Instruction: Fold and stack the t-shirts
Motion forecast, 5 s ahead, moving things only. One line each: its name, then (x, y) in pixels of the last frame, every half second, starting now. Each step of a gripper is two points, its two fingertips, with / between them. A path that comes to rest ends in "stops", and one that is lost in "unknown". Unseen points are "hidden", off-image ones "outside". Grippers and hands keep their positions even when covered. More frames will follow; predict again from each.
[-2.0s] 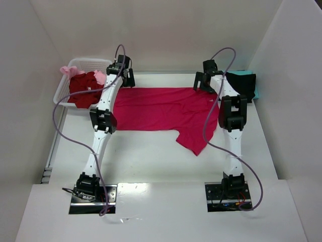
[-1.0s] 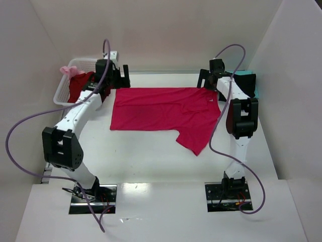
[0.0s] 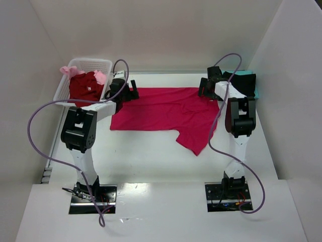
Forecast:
robot's right gripper: (201, 96)/(212, 99) (203, 99)/(207, 100) (206, 103)/(206, 103) (208, 104)/(211, 104) (207, 104)/(209, 104) (209, 105)/(209, 105) (211, 106)/(216, 108) (210, 107)/(214, 108) (209, 109)/(213, 110) (208, 112)/(212, 113) (211, 113)/(211, 113)

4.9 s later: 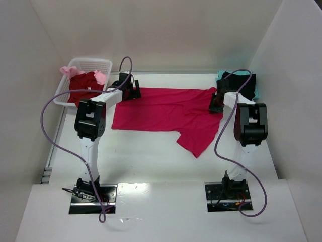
robot's left gripper: (125, 99)/(138, 96) (125, 99)/(138, 96) (125, 99)/(138, 96) (125, 99)/(138, 96) (124, 98)/(138, 96) (124, 98)/(137, 96) (123, 90)/(137, 88) (123, 86)/(137, 85) (123, 86)/(137, 86) stops
robot's right gripper: (211, 113)/(211, 113) (213, 108)/(213, 108) (213, 113)/(214, 113) (213, 116)/(213, 116) (213, 119)/(213, 119) (210, 120)/(215, 122) (207, 75)/(221, 80) (192, 92)/(200, 93) (190, 90)/(200, 91) (189, 88)/(197, 88) (184, 85)/(193, 85)

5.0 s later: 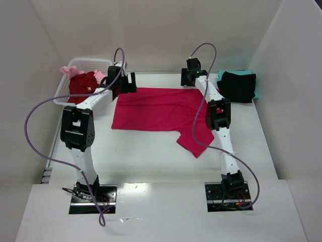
robot's left gripper: (122, 88)/(136, 88) (122, 89)/(136, 89) (122, 89)/(136, 89) (122, 89)/(136, 89) (123, 90)/(137, 90) (124, 92)/(138, 92) (124, 94)/(138, 93) (119, 97)/(133, 96) (119, 93)/(133, 92) (123, 91)/(137, 90) (125, 90)/(139, 89)
robot's right gripper: (184, 85)/(193, 85) (204, 85)/(215, 87) (209, 101)/(211, 101) (211, 106)/(212, 106) (210, 99)/(218, 101) (205, 88)/(211, 89) (209, 96)/(212, 97) (205, 91)/(208, 92) (201, 89)/(206, 90) (204, 78)/(217, 80) (207, 78)/(220, 81)

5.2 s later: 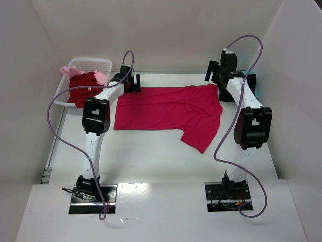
robot's left gripper: (124, 91)/(138, 90) (121, 91)/(135, 90) (118, 90)/(132, 89) (120, 81)/(135, 80) (111, 105)/(127, 103) (112, 115)/(128, 113) (111, 118)/(127, 115) (112, 122)/(128, 119) (109, 127)/(125, 122) (104, 128)/(119, 123) (105, 128)/(120, 122)
robot's right gripper: (207, 78)/(221, 81) (208, 81)/(222, 84) (208, 80)/(222, 84) (211, 91)/(226, 95) (208, 103)/(222, 110) (209, 115)/(221, 126) (201, 129)/(213, 141) (200, 136)/(210, 145) (200, 138)/(209, 146) (199, 138)/(208, 146) (199, 139)/(204, 143)

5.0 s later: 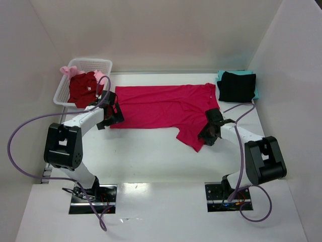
crimson t-shirt: (169, 110) (169, 110) (169, 110) (169, 110) (169, 110) (168, 107) (167, 106) stops
robot's left gripper: (105, 127)/(120, 122) (106, 128)/(119, 123) (107, 126)/(116, 123) (111, 125)/(112, 125) (112, 124)/(112, 124) (112, 113)/(112, 113) (110, 115)/(110, 115) (109, 114)/(109, 114) (113, 106)/(113, 106) (112, 101)/(112, 101) (111, 100)/(111, 100)
robot's right gripper: (199, 139)/(204, 143) (200, 140)/(203, 142) (201, 140)/(203, 141) (202, 139)/(203, 141) (203, 137)/(203, 137) (204, 122)/(204, 122) (207, 123)/(207, 123) (206, 125)/(206, 125) (211, 104)/(211, 104) (207, 96)/(207, 96) (202, 94)/(202, 94)

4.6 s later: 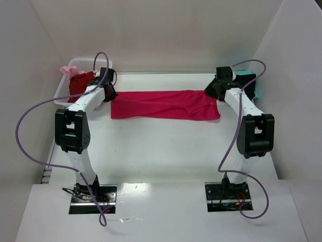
robot's left gripper: (111, 99)/(111, 99) (111, 100)/(111, 100) (110, 94)/(110, 94) (109, 96)/(117, 93) (119, 99)/(133, 96) (124, 111)/(138, 109) (111, 113)/(124, 111) (113, 114)/(120, 112) stops
robot's right gripper: (206, 93)/(206, 93) (202, 94)/(202, 94) (201, 87)/(201, 87) (200, 91)/(200, 91) (194, 79)/(204, 84) (185, 91)/(197, 96) (181, 101)/(192, 105) (182, 106)/(189, 109) (185, 101)/(186, 101) (184, 94)/(184, 94) (179, 87)/(185, 89)

